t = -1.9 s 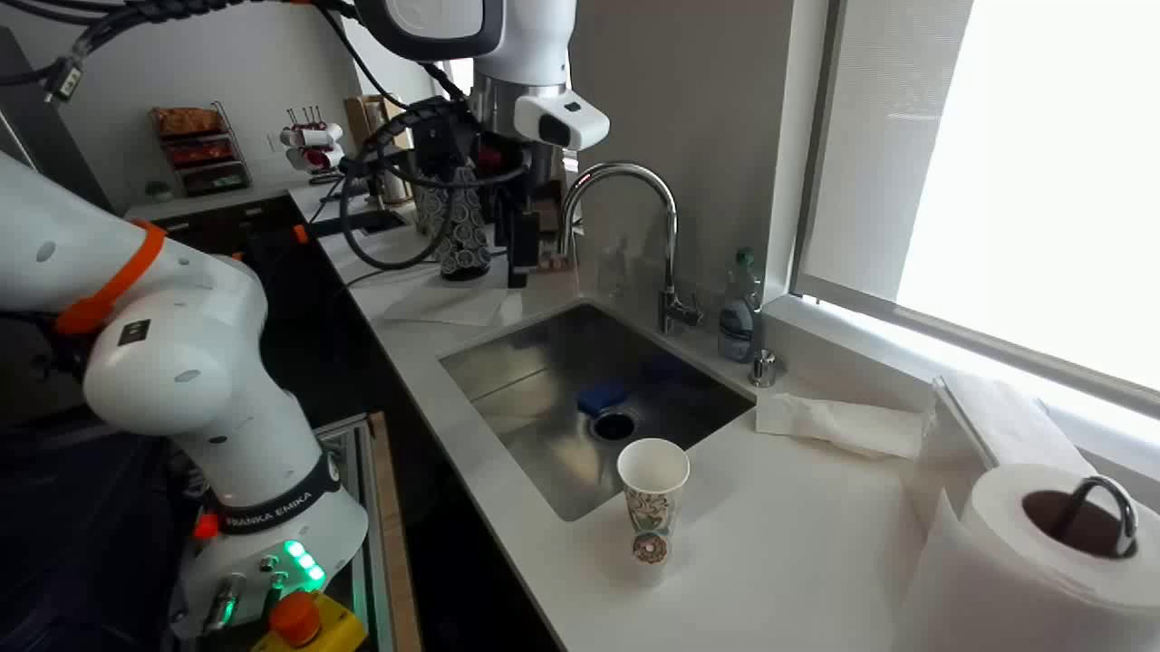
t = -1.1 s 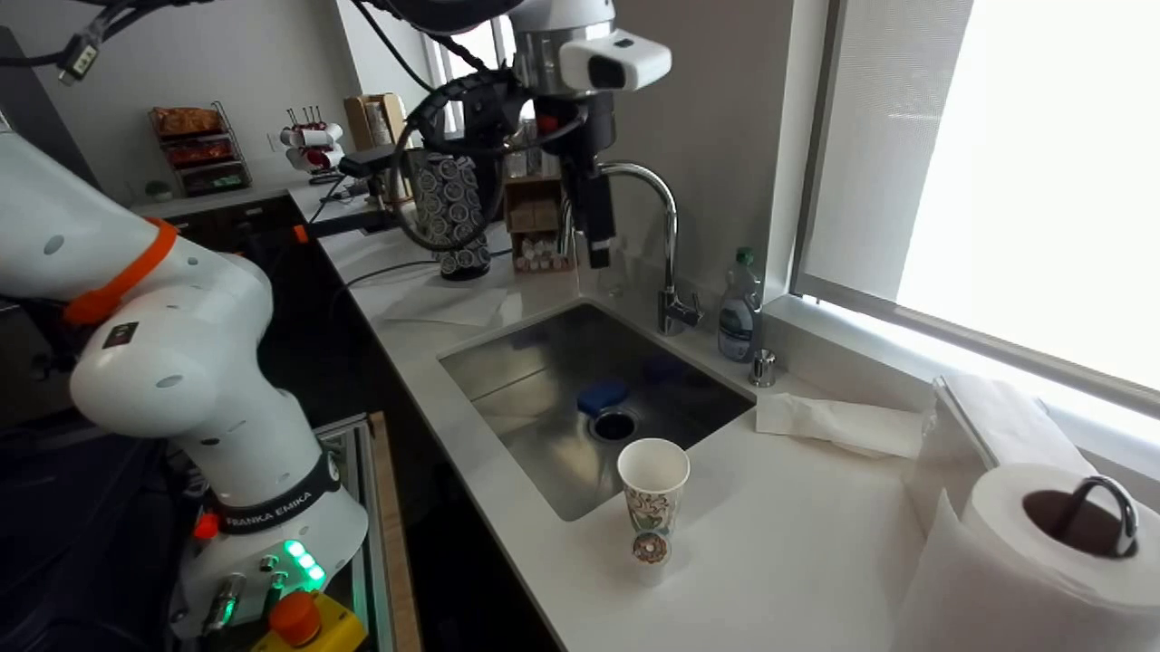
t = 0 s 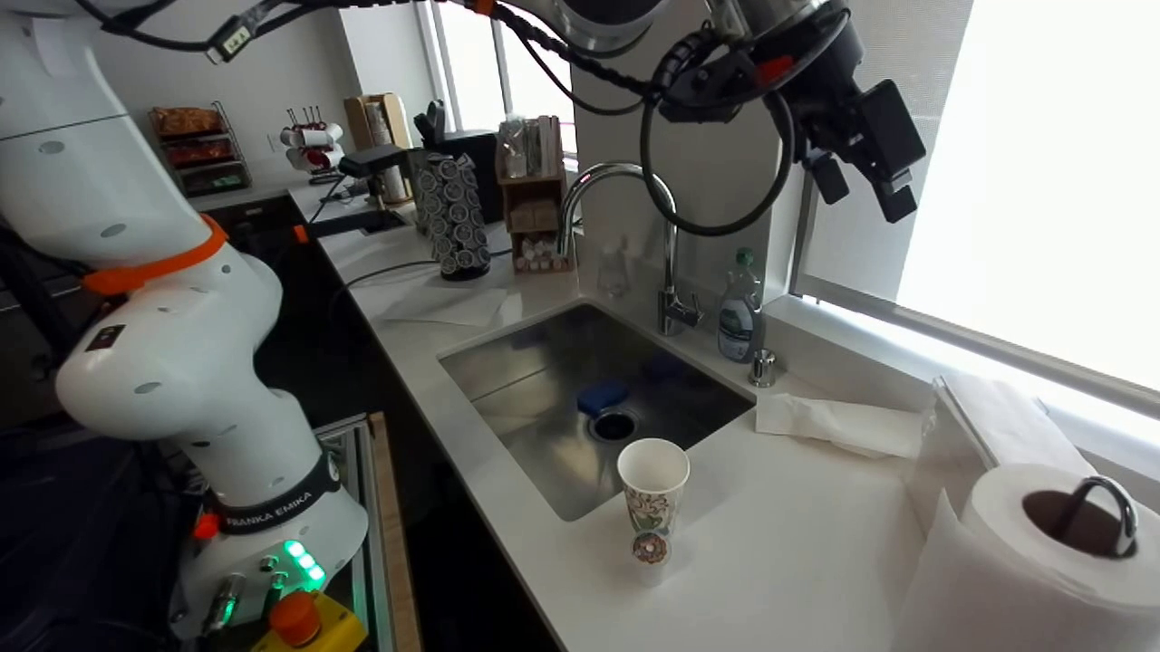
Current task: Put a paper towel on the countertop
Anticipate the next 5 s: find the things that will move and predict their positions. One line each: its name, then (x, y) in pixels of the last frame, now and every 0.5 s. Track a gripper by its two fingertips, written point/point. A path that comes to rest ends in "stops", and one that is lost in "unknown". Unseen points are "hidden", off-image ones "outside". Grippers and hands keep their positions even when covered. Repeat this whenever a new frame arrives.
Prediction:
gripper: (903, 215)/(841, 201) (972, 251)/(914, 221) (1007, 328)/(948, 290) (1044, 396)/(985, 346) (1051, 385)/(991, 337) (1060, 411)/(998, 362) (1069, 442)/(1018, 397) (1070, 451)/(1026, 410) (1062, 457)/(1028, 422) (1057, 454)/(1034, 431) (1050, 447)/(1039, 437)

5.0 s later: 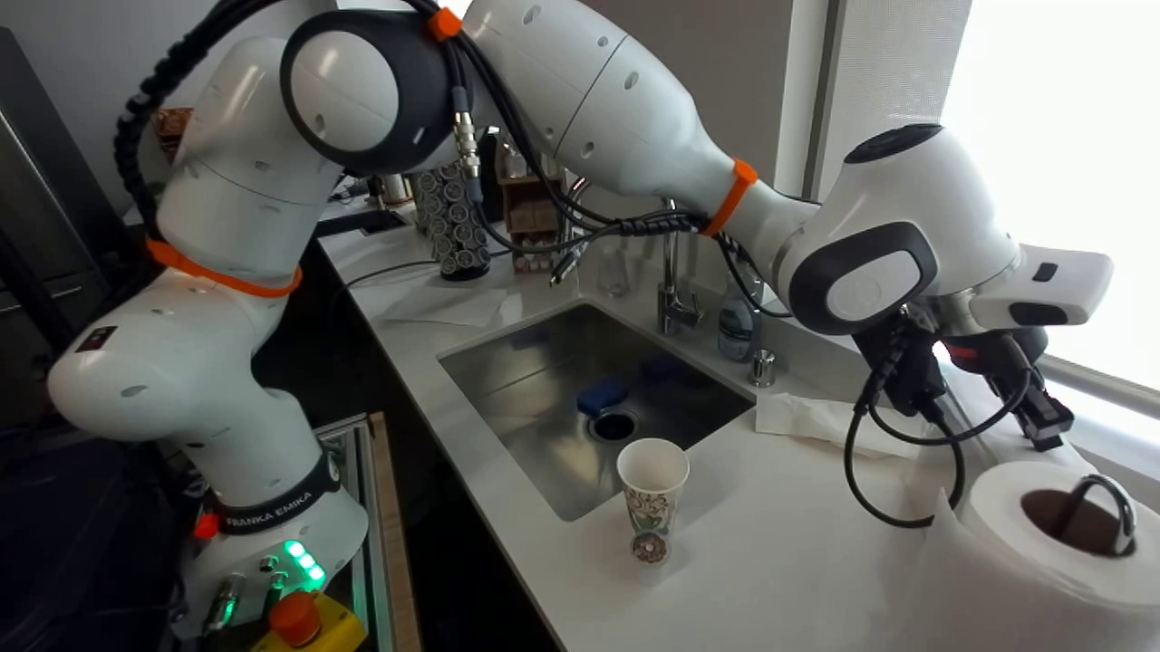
white folded paper towel: (1019, 429) (1024, 429) (1024, 429) (1026, 433) (1031, 435) (1039, 438) (1054, 434) (1072, 414) (1061, 387) (1024, 358) (984, 329)
gripper: (1050, 447)/(1039, 437) (1095, 451)/(1084, 440) (1134, 469)/(1111, 446) (1110, 485)/(1085, 458) (1099, 484)/(1079, 461) (1088, 476)/(1081, 469) (1093, 466)/(1092, 465) (1121, 418)/(1120, 417) (1122, 394)/(1121, 394) (1017, 322)/(1016, 321) (1000, 305)/(999, 304)

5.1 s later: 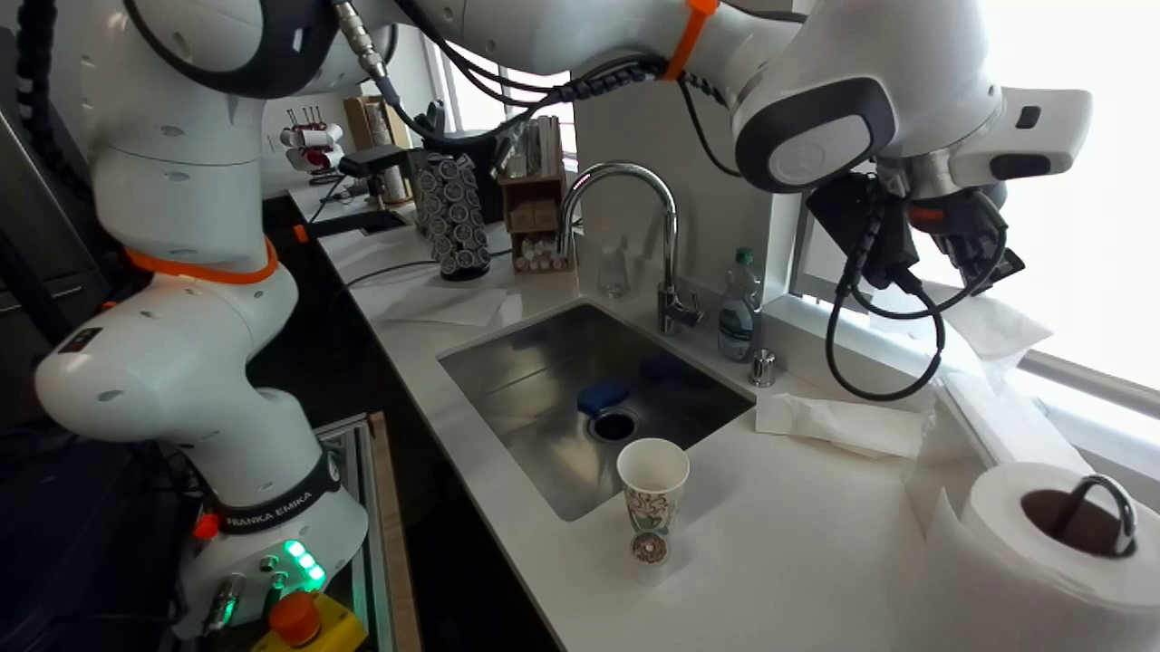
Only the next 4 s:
white folded paper towel: (970, 321) (881, 318) (838, 374) (822, 439) (826, 440) (789, 489) (800, 511) (814, 531) (826, 549)
gripper: (981, 292)/(980, 292) (882, 280)/(881, 279) (854, 359)/(854, 358) (858, 437)/(858, 436) (861, 440)/(861, 439) (810, 494)/(810, 493) (821, 547)/(821, 545) (850, 526)/(850, 490) (813, 450)/(805, 395)

